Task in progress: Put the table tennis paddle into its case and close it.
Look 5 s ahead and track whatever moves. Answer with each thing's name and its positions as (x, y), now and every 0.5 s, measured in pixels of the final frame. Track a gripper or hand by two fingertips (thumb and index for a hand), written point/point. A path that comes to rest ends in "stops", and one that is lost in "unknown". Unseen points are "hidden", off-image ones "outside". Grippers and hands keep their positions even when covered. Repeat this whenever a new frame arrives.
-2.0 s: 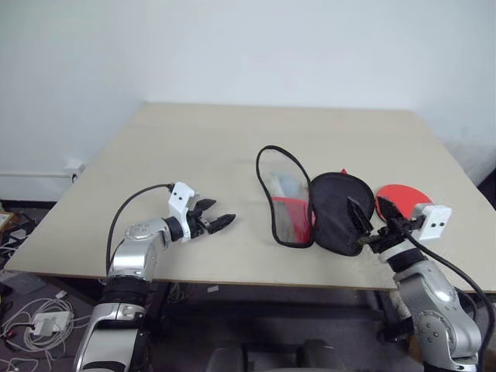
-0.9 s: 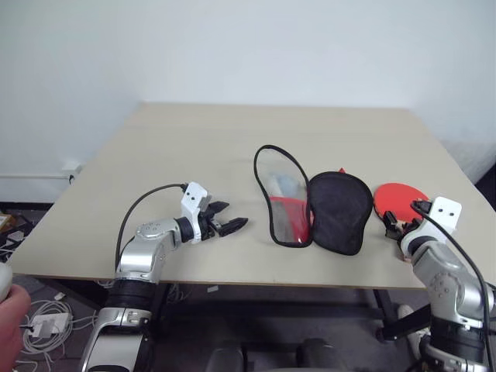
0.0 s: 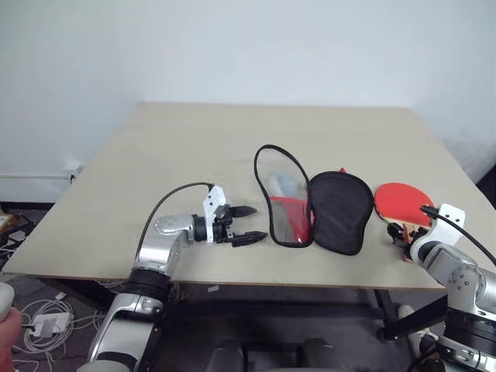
red table tennis paddle: (405, 214) (406, 212) (400, 185) (355, 196) (351, 200) (352, 201) stops
red and black paddle case: (314, 204) (314, 204) (313, 202) (316, 202) (318, 203) (322, 202) (328, 202) (339, 202) (351, 203) (352, 209) (351, 211)
left gripper: (257, 210)/(267, 234) (264, 214)/(272, 242) (267, 214)/(274, 243) (271, 214)/(278, 243) (271, 216)/(277, 244) (272, 215)/(279, 243) (282, 212)/(289, 240) (308, 203)/(316, 232) (332, 208)/(340, 229) (329, 220)/(336, 225) (339, 221)/(346, 221)
right gripper: (391, 228)/(419, 231) (402, 234)/(415, 235) (396, 206)/(409, 208) (351, 216)/(363, 217) (343, 220)/(354, 221) (338, 223)/(356, 222) (349, 210)/(382, 210) (396, 173)/(442, 180) (406, 171)/(451, 179) (404, 178)/(446, 185) (404, 186)/(444, 191)
hand on the left: (13, 310)/(5, 302) (25, 305)/(15, 297) outside outside outside outside outside outside outside outside outside

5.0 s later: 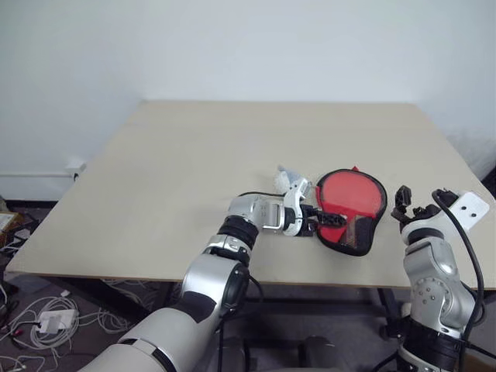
red table tennis paddle: (353, 204) (356, 205) (348, 219) (334, 241) (328, 251) (326, 252) (324, 252) stops
red and black paddle case: (351, 211) (355, 211) (347, 225) (332, 249) (324, 261) (322, 261) (320, 262) stops
blue and white plush keychain: (291, 183) (291, 183) (286, 188) (279, 195) (277, 198) (277, 198) (277, 198) (277, 198) (277, 198) (278, 197) (287, 189)
left gripper: (339, 221)/(346, 221) (333, 224)/(337, 223) (321, 239)/(325, 238) (300, 264)/(304, 263) (292, 272)/(297, 274) (293, 257)/(300, 269) (294, 242)/(303, 263) (314, 239)/(324, 264) (326, 243)/(338, 271) stops
right gripper: (404, 186)/(444, 191) (408, 189)/(447, 193) (406, 190)/(445, 194) (404, 192)/(441, 196) (390, 187)/(426, 189) (359, 177)/(391, 177) (327, 168)/(356, 166) (309, 166)/(333, 166) (288, 180)/(307, 177) (274, 189)/(292, 184) (283, 186)/(296, 182)

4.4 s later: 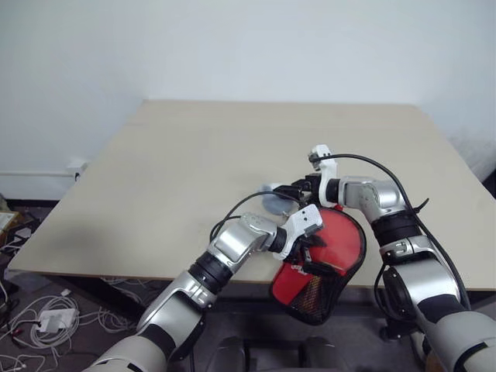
red table tennis paddle: (323, 253) (321, 252) (319, 252) (318, 252) (318, 251) (319, 251) (323, 252) (326, 253) (326, 253) (331, 261) (332, 265)
red and black paddle case: (319, 262) (316, 262) (314, 261) (313, 261) (313, 261) (314, 261) (317, 261) (321, 262) (321, 263) (325, 270) (326, 274)
blue and white plush keychain: (277, 198) (285, 191) (293, 183) (313, 178) (344, 180) (372, 191) (390, 218) (408, 245) (394, 265) (383, 300) (377, 313)
right gripper: (273, 190)/(291, 184) (281, 187)/(295, 182) (290, 184)/(300, 180) (307, 182)/(316, 178) (335, 184)/(345, 181) (360, 195)/(370, 191) (380, 223)/(390, 219) (400, 251)/(409, 246) (386, 272)/(396, 268) (373, 309)/(385, 306) (366, 323)/(379, 321)

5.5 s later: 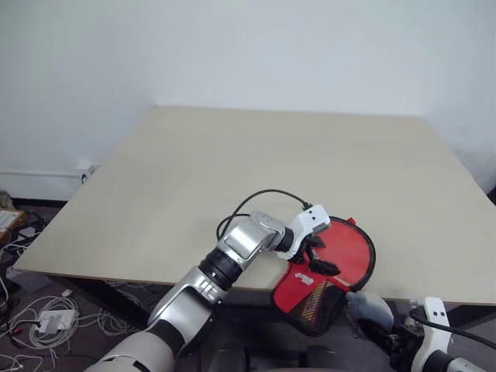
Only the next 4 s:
red table tennis paddle: (329, 263) (329, 263) (329, 260) (330, 261) (329, 255) (323, 246) (345, 214) (342, 214) (340, 215)
red and black paddle case: (323, 273) (323, 273) (324, 270) (326, 270) (325, 265) (321, 255) (341, 219) (338, 216) (336, 218)
blue and white plush keychain: (370, 312) (350, 318) (350, 316) (343, 321) (349, 318) (344, 311) (354, 270) (352, 260) (350, 260)
left gripper: (325, 246)/(340, 272) (325, 246)/(340, 272) (315, 234)/(333, 255) (298, 214)/(312, 232) (287, 217)/(298, 236) (282, 227)/(295, 245) (285, 232)/(297, 252) (285, 231)/(298, 252) (261, 206)/(275, 226)
right gripper: (358, 321)/(372, 319) (352, 323)/(378, 322) (367, 253)/(397, 245) (364, 229)/(392, 230) (358, 228)/(376, 229) (359, 221)/(365, 216) (381, 191)/(384, 194) (377, 205)/(381, 210) (345, 199)/(362, 199)

